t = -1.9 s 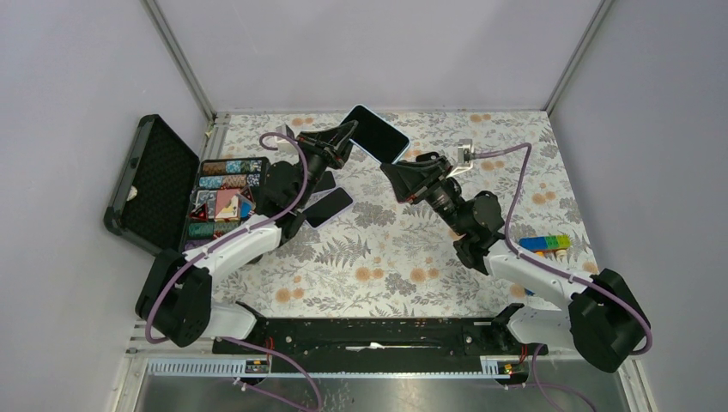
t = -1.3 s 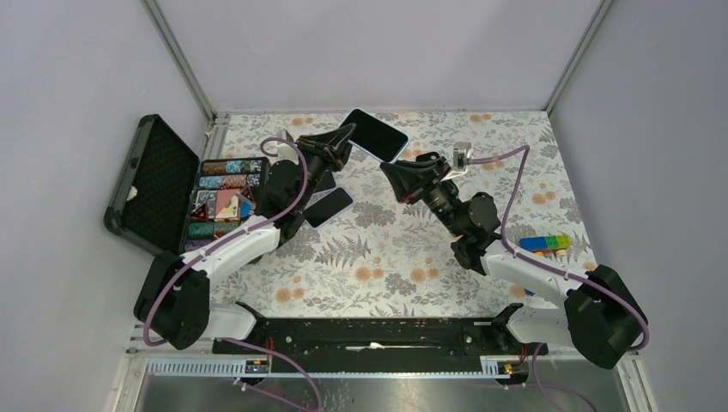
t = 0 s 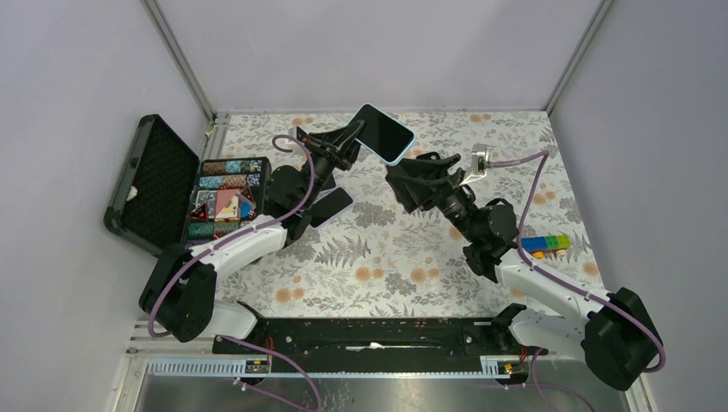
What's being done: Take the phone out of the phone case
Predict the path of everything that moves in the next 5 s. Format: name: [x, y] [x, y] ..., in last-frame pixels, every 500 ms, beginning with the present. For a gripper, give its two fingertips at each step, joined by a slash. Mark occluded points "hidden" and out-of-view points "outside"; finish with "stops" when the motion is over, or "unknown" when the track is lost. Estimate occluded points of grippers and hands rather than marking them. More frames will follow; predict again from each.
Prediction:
robot's left gripper: [365, 123]/[363, 121] [364, 121]/[362, 119] [363, 121]/[361, 119] [364, 121]/[362, 119] [362, 120]/[360, 118] [369, 128]/[367, 125] [379, 138]/[378, 135] stops
robot's right gripper: [387, 173]/[398, 158] [391, 161]/[397, 154] [384, 165]/[392, 156] [383, 164]/[391, 152] [387, 152]/[388, 152] [384, 167]/[385, 165] [384, 172]/[390, 165] [388, 180]/[400, 159] [393, 170]/[397, 163] [396, 169]/[401, 161] [399, 166]/[406, 158]

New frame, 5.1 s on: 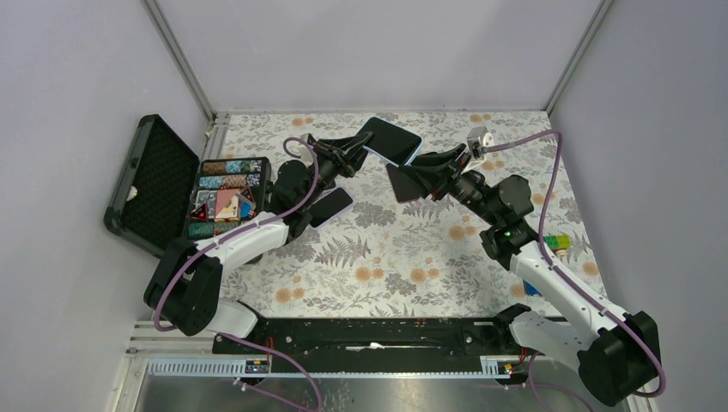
black smartphone: [390, 141] [389, 133] [387, 126] [383, 137] [377, 145] [376, 145] [374, 144] [375, 141] [378, 142] [384, 140] [384, 141]
light blue phone case: [390, 141] [389, 133] [387, 126] [383, 137] [377, 145] [376, 145] [374, 144] [375, 141] [378, 142] [384, 140] [384, 141]
robot's left gripper: [375, 136]/[373, 134] [382, 136]/[381, 134] [371, 126]/[370, 124] [364, 137]/[363, 135] [362, 139]/[360, 138] [361, 139]/[359, 137] [360, 137]/[358, 136] [359, 134]/[358, 132] [366, 131]/[364, 130] stops
robot's right gripper: [401, 164]/[407, 157] [412, 157]/[421, 153] [408, 180]/[425, 165] [417, 160]/[425, 153] [417, 154]/[422, 147] [415, 155]/[420, 146] [412, 151]/[416, 145] [412, 145]/[413, 143] [402, 160]/[403, 160] [411, 175]/[417, 161] [410, 173]/[415, 156]

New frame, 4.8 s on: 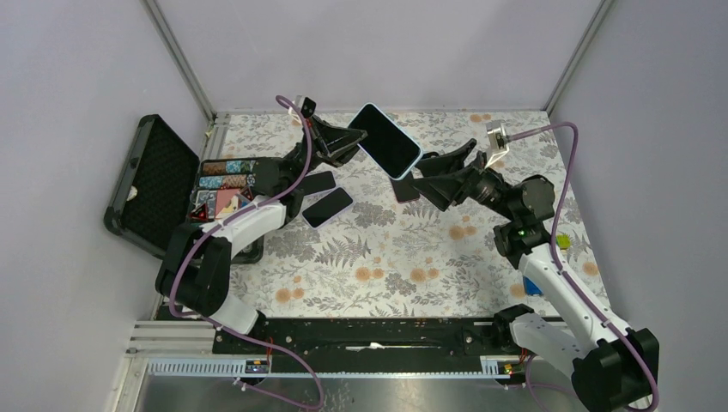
black smartphone: [384, 141] [384, 141] [381, 129] [379, 121] [383, 125] [387, 133] [392, 147] [393, 163] [391, 182] [398, 198] [406, 215]
light blue phone case: [384, 141] [384, 141] [381, 129] [379, 121] [383, 125] [387, 133] [392, 147] [393, 163] [391, 182] [398, 198] [406, 215]
robot's left gripper: [369, 132]/[367, 131] [368, 133]/[366, 131] [366, 125]/[364, 123] [364, 119]/[362, 118] [370, 122]/[369, 120] [372, 126]/[371, 124] [379, 138]/[377, 137] [378, 157]/[377, 156] [381, 191]/[377, 181] [367, 218]/[369, 211] [390, 199]/[411, 207]
robot's right gripper: [410, 180]/[415, 162] [409, 165]/[413, 153] [408, 146]/[412, 145] [408, 139]/[410, 139] [407, 149]/[409, 149] [409, 154]/[418, 154] [407, 174]/[410, 171] [409, 183]/[409, 182] [407, 197]/[407, 197] [411, 210]/[412, 211] [416, 231]/[417, 233]

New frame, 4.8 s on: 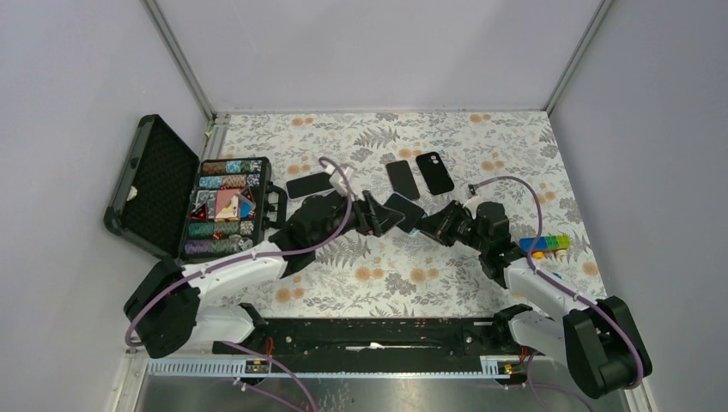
black smartphone: [405, 213] [410, 220] [414, 227] [417, 230] [418, 231] hidden hidden [387, 188] hidden hidden hidden
light blue phone case: [405, 213] [410, 220] [414, 227] [417, 230] [418, 231] [419, 236] [441, 229] [458, 216] stops
robot's left gripper: [386, 210]/[402, 214] [400, 221]/[416, 233] [397, 223]/[414, 236] [398, 227]/[413, 238] [402, 226]/[411, 233] [406, 217]/[407, 219] [383, 192]/[385, 193] [379, 181]/[381, 182] [401, 199]/[402, 201] [410, 205]/[411, 207] [422, 213]/[424, 217]
robot's right gripper: [413, 223]/[414, 224] [417, 232]/[418, 234] [416, 232]/[417, 234] [416, 232]/[417, 234] [415, 232]/[416, 234] [423, 240]/[424, 242] [443, 247]/[445, 248] [468, 226]/[470, 228] [457, 218]/[476, 236] [467, 209]/[487, 228] [481, 205]/[501, 225]

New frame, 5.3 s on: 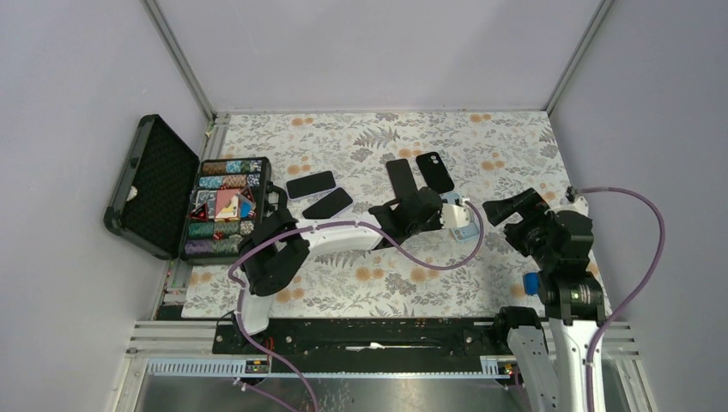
phone in lilac case: [328, 207] [328, 207] [328, 207] [328, 207] [328, 207] [328, 207] [328, 207] [329, 208] [333, 213] [333, 215] [336, 225]
robot's left gripper: [430, 210]/[430, 211] [430, 218]/[431, 221] [424, 228]/[427, 236] [419, 221]/[428, 243] [390, 200]/[411, 227] [317, 182]/[345, 186] [314, 189]/[340, 186] [314, 203]/[341, 200] [320, 205]/[349, 206] [322, 207]/[350, 209] [323, 217]/[351, 219]
robot's right gripper: [485, 203]/[506, 223] [484, 212]/[504, 231] [489, 208]/[511, 228] [490, 202]/[513, 222] [486, 199]/[510, 218] [475, 199]/[498, 216] [477, 201]/[499, 217] [473, 205]/[495, 221] stops

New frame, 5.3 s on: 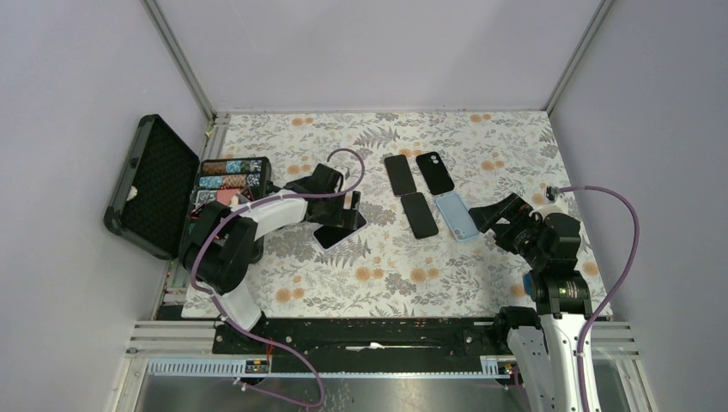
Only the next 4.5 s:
phone in lilac case: [339, 230] [341, 237] [342, 237] [342, 237] [342, 238] [348, 240] [355, 241] stops
robot's left gripper: [328, 222]/[356, 227] [332, 225]/[359, 236] [338, 221]/[357, 243] [345, 223]/[360, 247] [347, 226]/[360, 244] [349, 226]/[368, 237] [353, 231]/[375, 233] [356, 233]/[377, 231] [355, 233]/[375, 229] [350, 226]/[375, 226]
robot's right gripper: [471, 210]/[492, 224] [470, 211]/[491, 225] [465, 213]/[487, 227] [466, 213]/[487, 226] [466, 213]/[487, 226] [456, 219]/[474, 230] [404, 250]/[423, 252] [358, 256]/[378, 254] [356, 252]/[363, 252] [361, 252]/[363, 252]

